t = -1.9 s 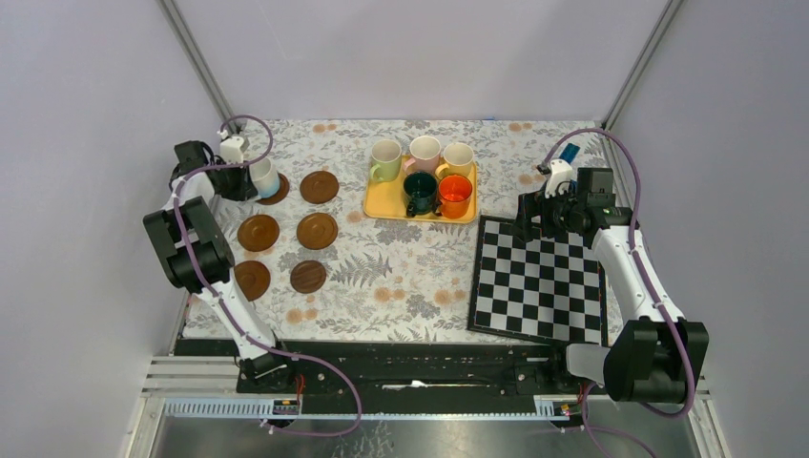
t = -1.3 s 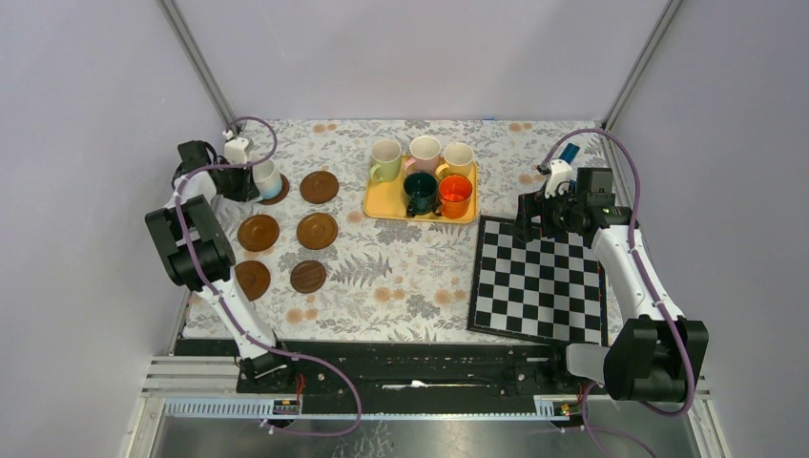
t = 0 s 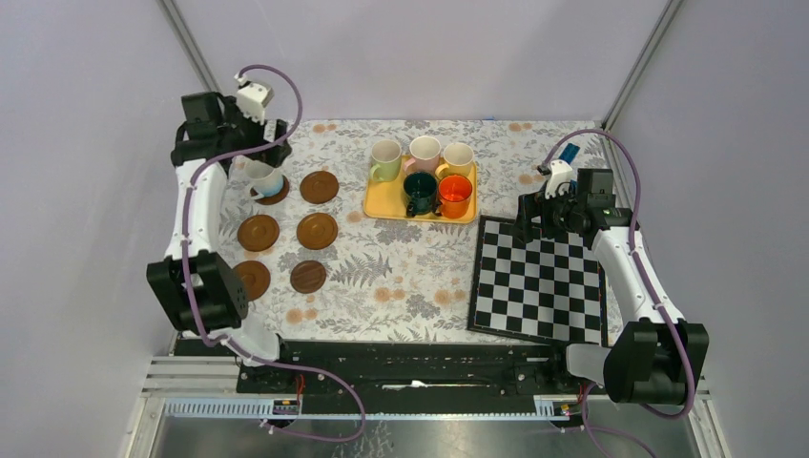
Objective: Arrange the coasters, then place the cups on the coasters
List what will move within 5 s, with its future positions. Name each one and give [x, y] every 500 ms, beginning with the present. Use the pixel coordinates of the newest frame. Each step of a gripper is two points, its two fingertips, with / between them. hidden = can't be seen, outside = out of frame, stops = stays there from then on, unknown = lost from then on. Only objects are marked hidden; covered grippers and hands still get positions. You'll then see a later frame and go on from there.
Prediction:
dark green mug: [421, 194] [421, 194] [421, 194] [421, 194] [421, 194] [419, 193] [382, 179] [291, 191] [248, 214] [245, 221] [247, 221]
robot's left gripper: [256, 134]/[289, 149] [347, 188]/[375, 205] [390, 200]/[417, 214] [406, 206]/[419, 212] [408, 207]/[417, 211] [406, 208]/[410, 210] [372, 195]/[377, 196] [286, 211]/[291, 212] [242, 234]/[246, 234] [238, 241]/[242, 242] [238, 238]/[241, 240]
robot's right gripper: [511, 231]/[540, 222] [511, 231]/[540, 222] [512, 231]/[542, 222] [516, 230]/[547, 222] [519, 231]/[551, 224] [518, 231]/[550, 225] [511, 227]/[541, 220] [488, 227]/[515, 216] [483, 220]/[508, 208] stops

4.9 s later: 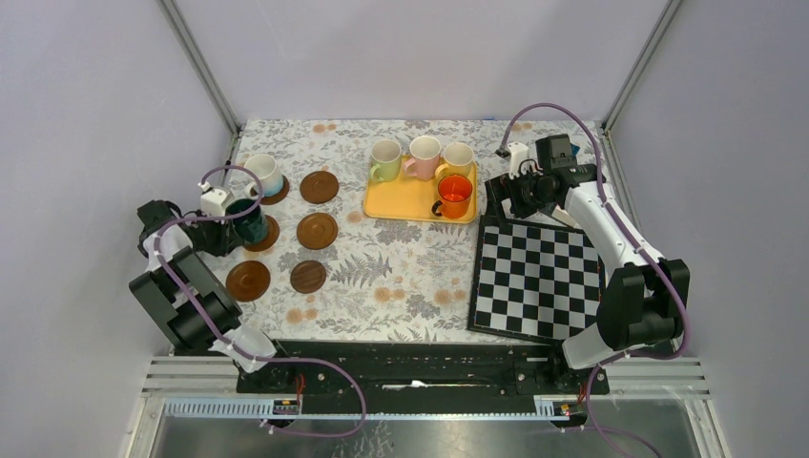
robot's left gripper: [238, 238]/[242, 240] [238, 239]/[242, 241] [238, 238]/[242, 240] [238, 238]/[242, 239] [241, 237]/[245, 239] [238, 237]/[245, 241] [226, 230]/[251, 241] [234, 184]/[265, 199] [312, 149]/[343, 166] [403, 194]/[428, 215] [421, 199]/[443, 216]
robot's right gripper: [484, 223]/[510, 211] [484, 223]/[510, 212] [485, 224]/[510, 212] [485, 224]/[510, 212] [485, 224]/[511, 212] [486, 224]/[511, 212] [486, 224]/[511, 212] [487, 219]/[513, 207] [512, 211]/[541, 202] [516, 208]/[545, 202] [515, 205]/[543, 199]

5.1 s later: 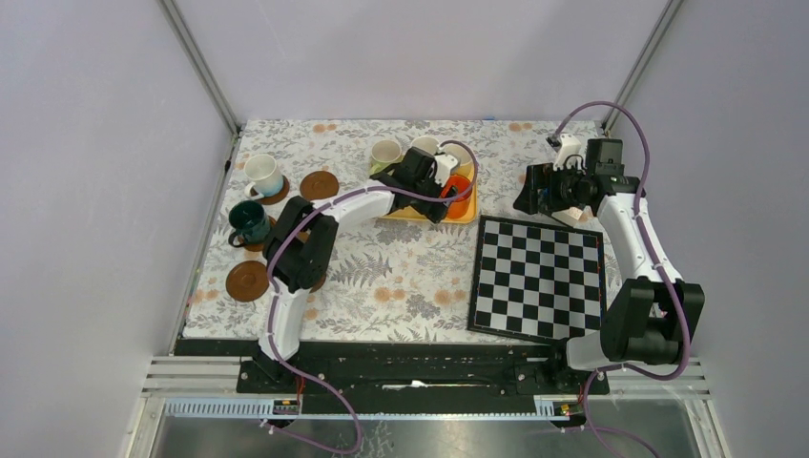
orange mug: [454, 196] [452, 194] [436, 180] [389, 186] [306, 219] [262, 252] [243, 271] stops
robot's left gripper: [425, 200]/[445, 215] [437, 203]/[441, 206] [431, 200]/[435, 203] [367, 186]/[370, 189] [291, 235]/[295, 237] [249, 267]/[253, 269] [229, 287]/[233, 290] stops
robot's right gripper: [515, 205]/[542, 200] [513, 209]/[541, 205] [513, 208]/[542, 206] [507, 213]/[534, 210] [500, 217]/[526, 214] [499, 219]/[524, 217] stops

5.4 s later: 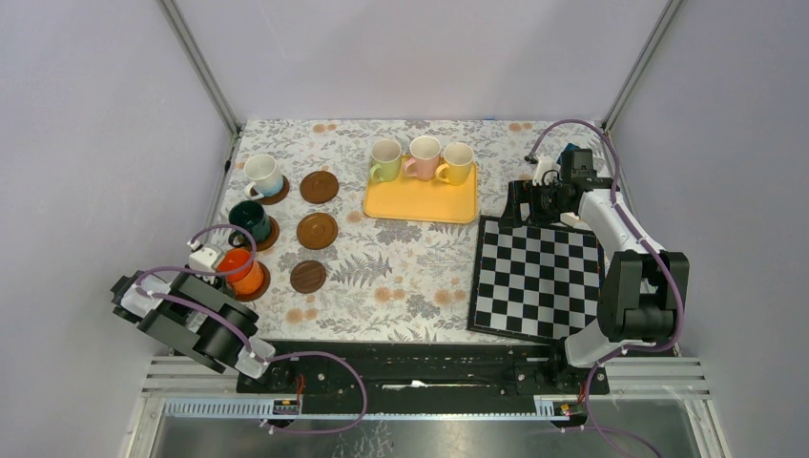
light green mug: [386, 161] [386, 161] [386, 161] [386, 161] [386, 161] [386, 161] [387, 161] [384, 164] [348, 164] [318, 165] [315, 171]
robot's left gripper: [224, 285]/[235, 291] [212, 278]/[241, 293] [211, 250]/[243, 268] [262, 199]/[292, 217] [349, 161]/[376, 178] [368, 162]/[386, 172] [374, 173]/[382, 177] [377, 177]/[380, 179] [347, 168]/[351, 169] [313, 186]/[317, 186] [307, 188]/[311, 189]

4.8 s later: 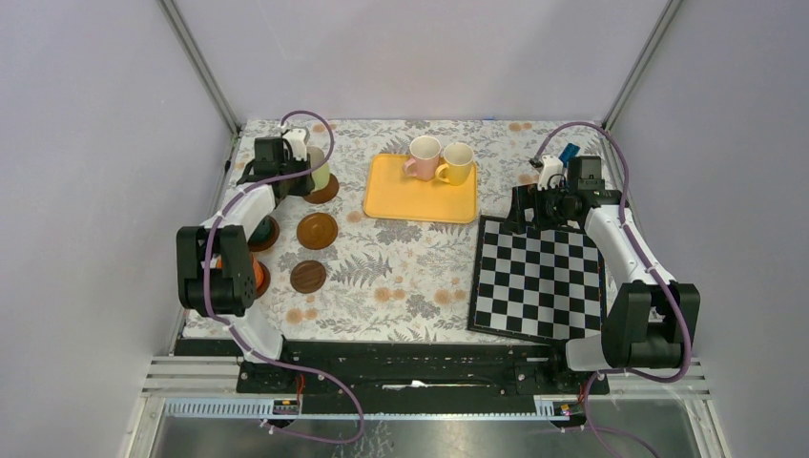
pink mug: [423, 157] [423, 157] [423, 157] [423, 157] [423, 157] [423, 157] [423, 157] [423, 157] [420, 163] [401, 175] [360, 189]
robot's left gripper: [309, 184]/[313, 185] [309, 191]/[313, 191] [309, 189]/[314, 189] [301, 185]/[322, 187] [296, 156]/[327, 161] [360, 159]/[387, 172] [397, 168]/[417, 180] [408, 168]/[416, 173] [409, 172]/[412, 174] [396, 180]/[400, 182] [347, 199]/[351, 200]

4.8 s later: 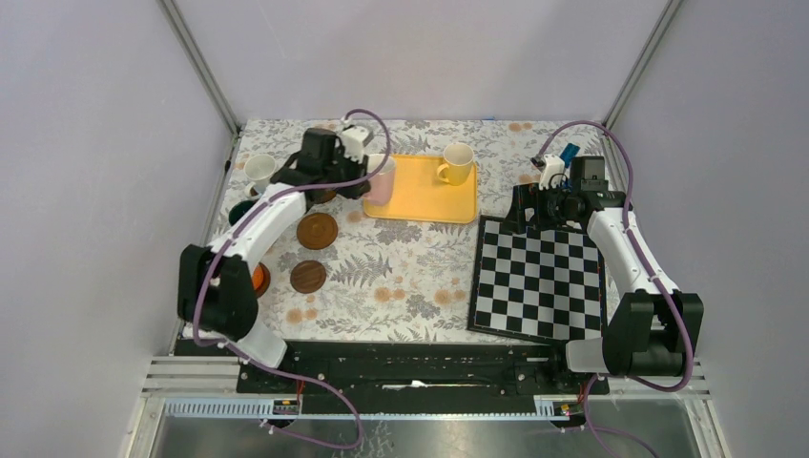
pink mug: [377, 180] [325, 209] [317, 214] stops
robot's left gripper: [365, 185]/[369, 187] [317, 215]/[322, 216] [307, 221]/[311, 223] [304, 223]/[308, 225] [303, 223]/[307, 225] [294, 225]/[308, 232] [299, 230]/[306, 233] [302, 226]/[307, 228] [301, 232]/[305, 234] [301, 230]/[305, 232] [288, 224]/[314, 235]

